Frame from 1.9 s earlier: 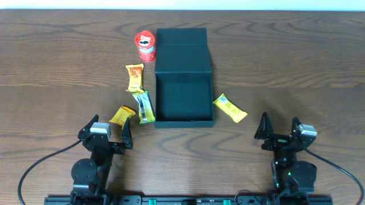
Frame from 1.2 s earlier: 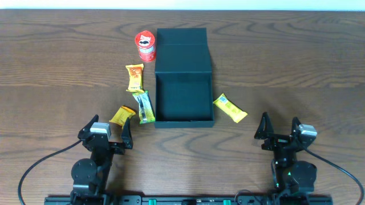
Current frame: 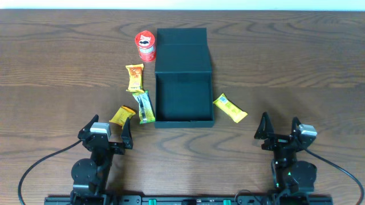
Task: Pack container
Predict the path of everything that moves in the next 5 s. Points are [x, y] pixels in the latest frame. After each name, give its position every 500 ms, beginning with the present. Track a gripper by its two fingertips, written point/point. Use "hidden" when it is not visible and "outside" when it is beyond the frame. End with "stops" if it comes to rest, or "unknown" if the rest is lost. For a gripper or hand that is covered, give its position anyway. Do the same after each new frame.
left gripper: [96, 115]/[128, 118] [96, 115]/[128, 118] [87, 112]/[121, 113] [81, 102]/[117, 101] [89, 82]/[125, 82] [97, 63]/[134, 64] [105, 55]/[139, 55] [124, 39]/[156, 42] [132, 41]/[163, 45] [133, 43]/[161, 46] [134, 44]/[160, 46]
right gripper: [265, 112]/[295, 117] [265, 112]/[295, 117] [271, 110]/[303, 116] [275, 103]/[307, 110] [267, 88]/[300, 95] [260, 72]/[293, 80] [254, 69]/[286, 77] stops

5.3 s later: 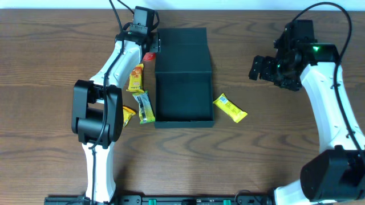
red Pringles can: [146, 46] [146, 46] [156, 59] [165, 73] [177, 86] [191, 100] [193, 99] [189, 99] [188, 101] [186, 104] [177, 106]
left gripper: [136, 44]/[159, 46] [136, 44]/[157, 46] [142, 56]/[162, 53] [147, 67]/[167, 59] [158, 80]/[178, 70] [173, 95]/[192, 84] [176, 95]/[194, 85] [174, 96]/[193, 87] [170, 96]/[193, 90] [165, 96]/[192, 92] [152, 85]/[182, 83]

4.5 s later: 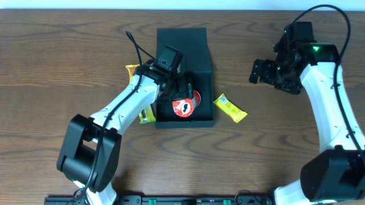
red Pringles can: [186, 104] [177, 106] [176, 106] [177, 106] [177, 106] [177, 106] [179, 107] [182, 107] [186, 108] [191, 109] [197, 108]
left gripper: [165, 96]/[192, 92] [152, 85]/[182, 83] [137, 79]/[168, 83] [109, 89]/[144, 93] [100, 101]/[136, 107] stops
right gripper: [253, 72]/[285, 80] [253, 72]/[285, 80] [250, 77]/[282, 84] [213, 90]/[242, 90] [171, 103]/[197, 101] [161, 109]/[186, 107] [160, 111]/[183, 109] [161, 112]/[181, 110] [161, 115]/[179, 111] [167, 120]/[181, 115] [171, 119]/[185, 114]

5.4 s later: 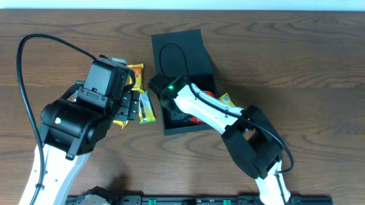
red Pringles can: [202, 107] [207, 107] [209, 107] [209, 107] [209, 107] [209, 107] [209, 107] [209, 107] [209, 107] stops
dark box with hinged lid: [186, 82] [186, 82] [187, 82] [187, 82] [187, 82] [187, 82] [187, 82] [187, 82] [187, 82] [190, 79] [192, 77]
left gripper: [99, 102]/[136, 107] [99, 102]/[136, 107] [100, 100]/[137, 105] [91, 101]/[127, 102] [98, 103]/[132, 99] [110, 99]/[139, 93] [119, 101]/[141, 88] [136, 99]/[156, 88] [144, 96]/[162, 86] [149, 92]/[166, 80] [139, 87]/[159, 75]
right gripper: [173, 117]/[188, 113] [180, 113]/[194, 109] [171, 94]/[187, 91] [208, 69]/[229, 67] [235, 59]/[260, 59] [249, 69]/[277, 71] [238, 98]/[265, 102] [231, 100]/[255, 105] [223, 101]/[247, 106] [218, 101]/[242, 106] [222, 103]/[246, 104]

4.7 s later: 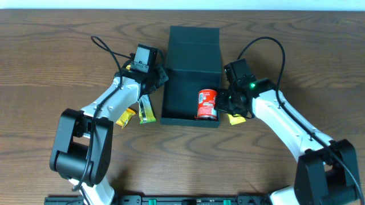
long yellow snack bar: [233, 109] [233, 109] [233, 109] [233, 109] [233, 108] [234, 108] [234, 108] [235, 93] [233, 85] [214, 92] [194, 101]
left gripper: [151, 91]/[167, 77] [131, 84]/[154, 73] [112, 78]/[142, 70] [106, 77]/[137, 71] [106, 77]/[137, 71] [106, 77]/[137, 71] [106, 77]/[137, 71] [106, 77]/[137, 71] [106, 77]/[137, 71] [106, 77]/[137, 71] [105, 79]/[137, 75]
right gripper: [217, 101]/[241, 106] [225, 104]/[249, 103] [230, 106]/[254, 100] [225, 108]/[248, 98] [226, 109]/[244, 101] [227, 110]/[242, 103] [228, 110]/[241, 103] [229, 95]/[242, 89] [226, 86]/[240, 81] [207, 89]/[221, 86] [187, 94]/[202, 91]

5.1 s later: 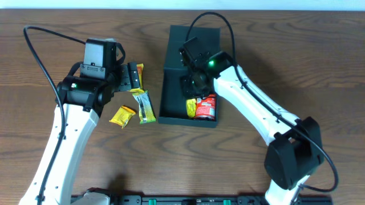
yellow and orange snack packet: [135, 78] [135, 78] [135, 78] [135, 78] [135, 78] [135, 78] [136, 78] [136, 79] [136, 79] [137, 81] [143, 78]
left gripper: [105, 80]/[137, 76] [106, 70]/[138, 69] [120, 72]/[148, 72] [124, 75]/[149, 74] [126, 76]/[149, 75] [127, 77]/[148, 75] [127, 77]/[148, 75] [128, 77]/[147, 75] [129, 77]/[145, 76] [131, 78]/[145, 77] [137, 76]/[151, 75]
right gripper: [185, 95]/[200, 91] [202, 63]/[231, 62] [217, 76]/[254, 73] [214, 77]/[252, 74] [215, 77]/[253, 74] [225, 73]/[263, 71] [235, 68]/[273, 68] [244, 64]/[283, 65] [246, 63]/[285, 65] [246, 63]/[285, 65] [249, 62]/[288, 63]

